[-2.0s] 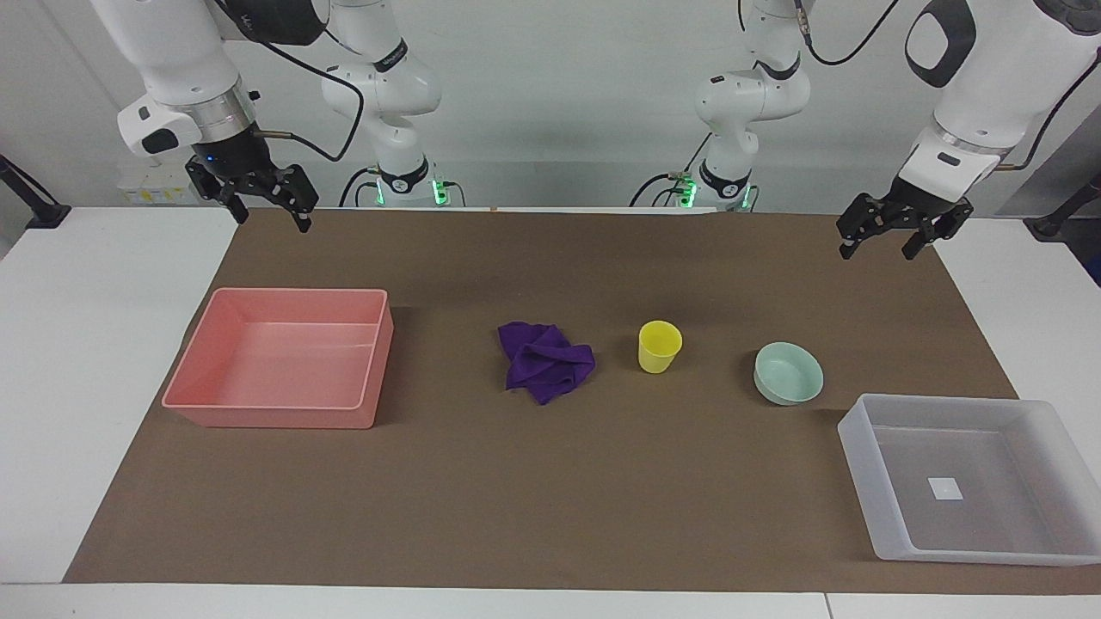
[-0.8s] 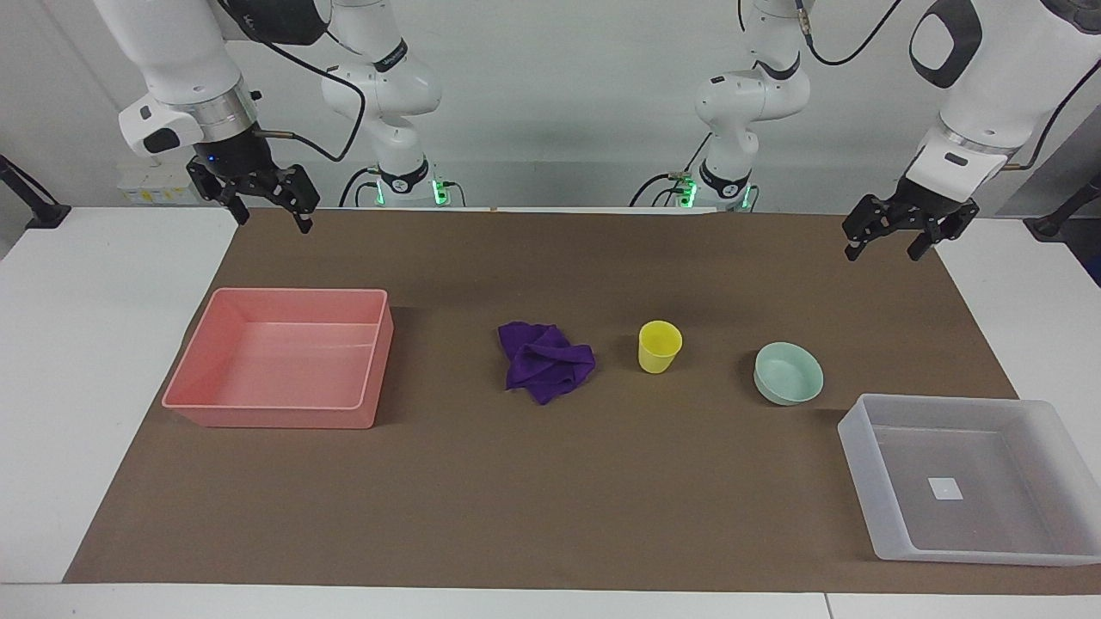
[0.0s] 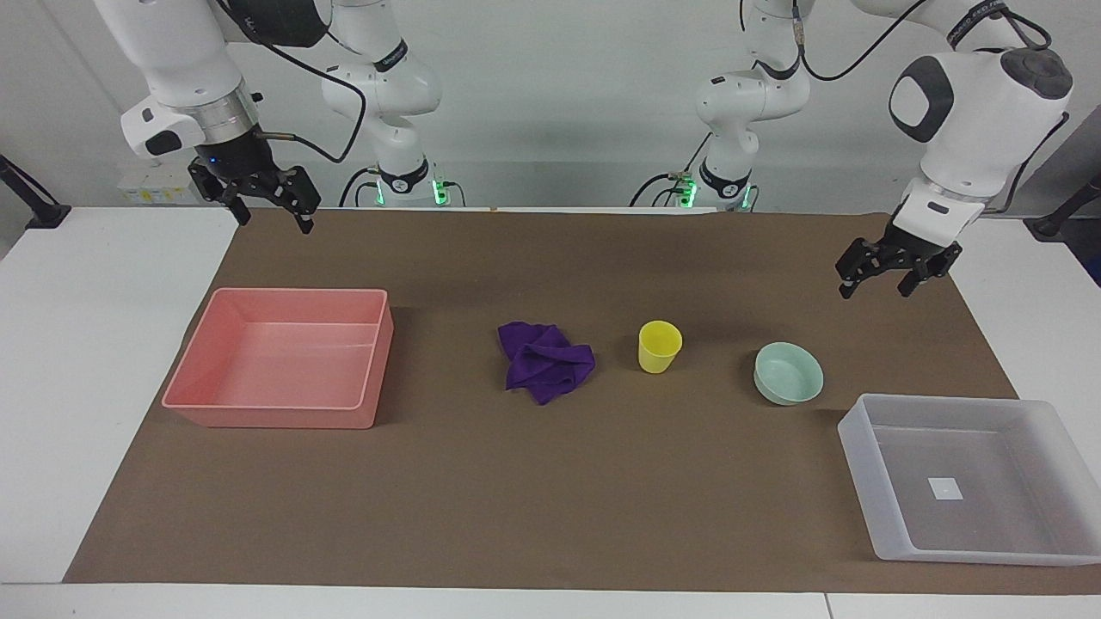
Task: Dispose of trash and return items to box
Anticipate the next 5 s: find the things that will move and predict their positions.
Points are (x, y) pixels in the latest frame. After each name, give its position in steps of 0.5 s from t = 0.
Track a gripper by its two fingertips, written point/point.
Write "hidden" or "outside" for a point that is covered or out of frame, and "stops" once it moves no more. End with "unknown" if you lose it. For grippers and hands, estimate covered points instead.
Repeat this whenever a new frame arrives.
mint green bowl: (788, 373) (788, 373) (788, 373) (788, 373) (788, 373) (783, 370) (804, 361) (850, 371) (923, 428) (950, 473) (946, 476)
robot's left gripper: (848, 294)/(903, 292) (835, 331)/(885, 327) (817, 354)/(864, 349) (799, 359)/(844, 354) (786, 367)/(826, 363) (801, 370)/(805, 370) (832, 361)/(834, 361) (881, 369)/(882, 369) (953, 424)/(954, 423) (976, 466)/(978, 465) (973, 469)/(974, 468)
robot's right gripper: (249, 220)/(307, 228) (249, 219)/(307, 227) (250, 219)/(308, 228) (250, 227)/(308, 235) (252, 227)/(310, 235) (253, 228)/(310, 236) (252, 229)/(310, 237) (290, 249)/(347, 255) (356, 296)/(412, 300) (430, 339)/(483, 338) (481, 353)/(530, 349)

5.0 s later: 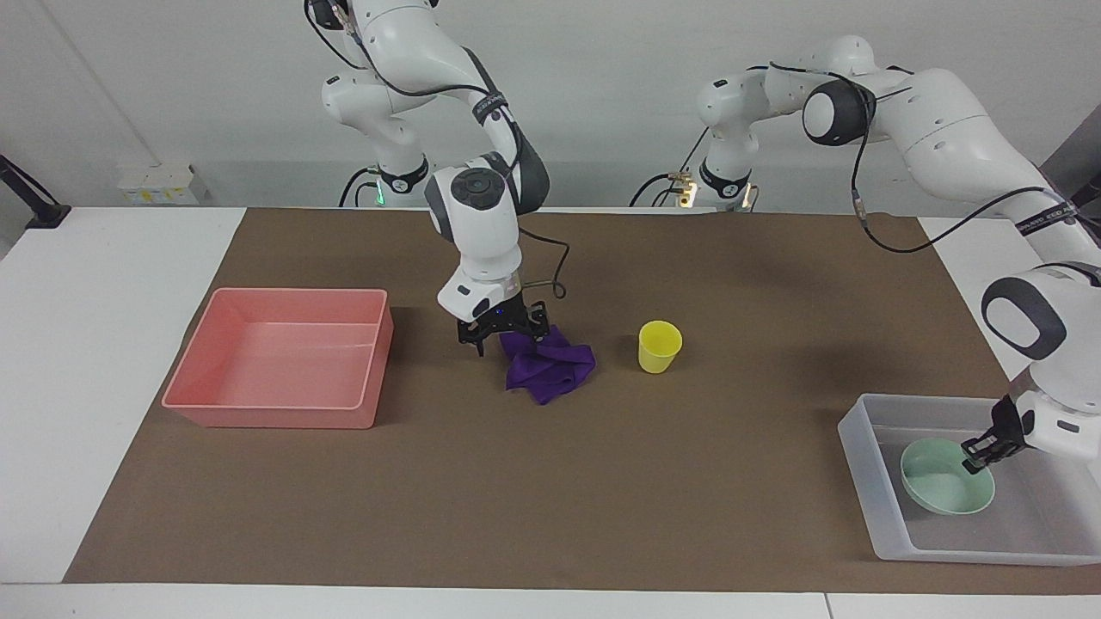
purple cloth: (545, 361) (545, 361) (545, 362) (545, 364) (538, 363) (510, 347) (487, 318) (439, 284) (366, 257) (290, 266) (279, 304)
yellow cup: (659, 346) (659, 346) (659, 346) (659, 346) (659, 346) (659, 346) (659, 346) (660, 347) (682, 353) (770, 362) (877, 388)
robot's left gripper: (973, 469)/(975, 468) (963, 469)/(968, 467) (959, 467)/(1000, 454) (911, 413)/(966, 406) (804, 380)/(859, 377) (702, 368)/(753, 372) (661, 348)/(709, 355) (671, 356)/(684, 357) (690, 356)/(692, 356) (790, 360)/(792, 360) (904, 376)/(906, 376)
robot's right gripper: (481, 353)/(530, 349) (498, 358)/(546, 353) (509, 360)/(555, 355) (525, 359)/(547, 358) (529, 346)/(530, 346) (502, 321)/(503, 321) (487, 288)/(488, 288) (443, 245)/(445, 245) (359, 215)/(361, 215) (272, 218)/(274, 218) (241, 257)/(243, 257)

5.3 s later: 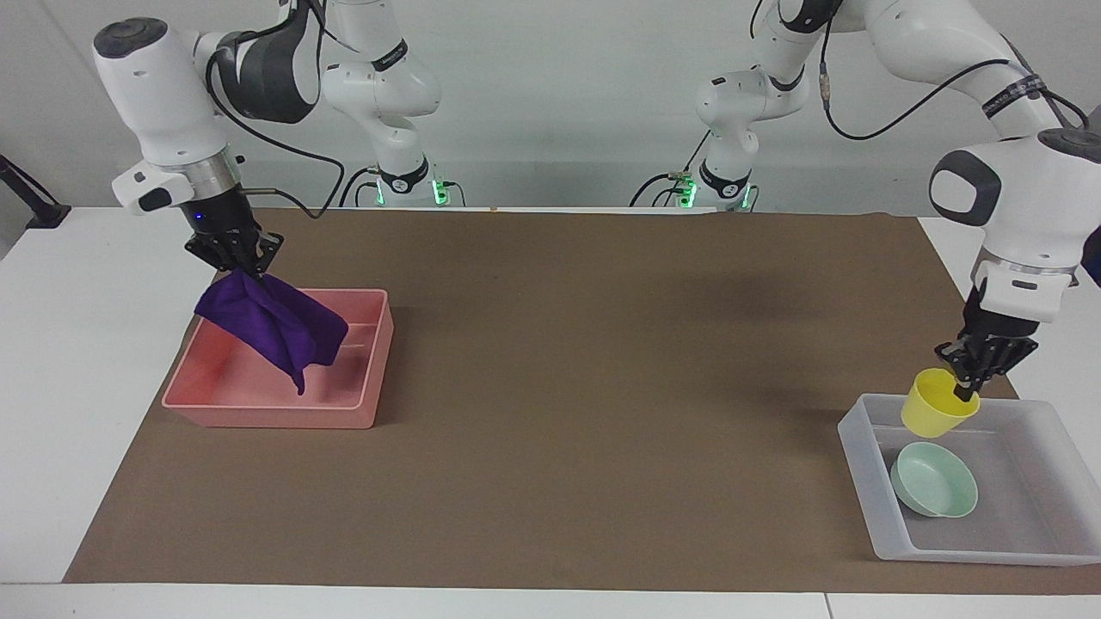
purple cloth: (272, 325) (294, 351) (308, 362) (317, 365) stops
yellow cup: (938, 402) (961, 451) (960, 471) (946, 473) (936, 471) stops
robot's left gripper: (968, 398)/(970, 397) (1000, 450)/(1002, 449) (989, 468)/(990, 468) (967, 471)/(968, 470) (950, 469)/(967, 465) (949, 433)/(1006, 427) (878, 359)/(938, 360) (819, 304)/(877, 306) (840, 275)/(902, 277) (837, 270)/(898, 272) (840, 266)/(900, 268)
robot's right gripper: (257, 287)/(258, 287) (282, 324)/(283, 325) (299, 345)/(300, 345) (306, 358)/(310, 358) (275, 350)/(315, 355) (291, 317)/(341, 324) (285, 267)/(339, 274) (256, 217)/(316, 221) (241, 216)/(302, 217) (242, 226)/(304, 228) (245, 226)/(306, 228)

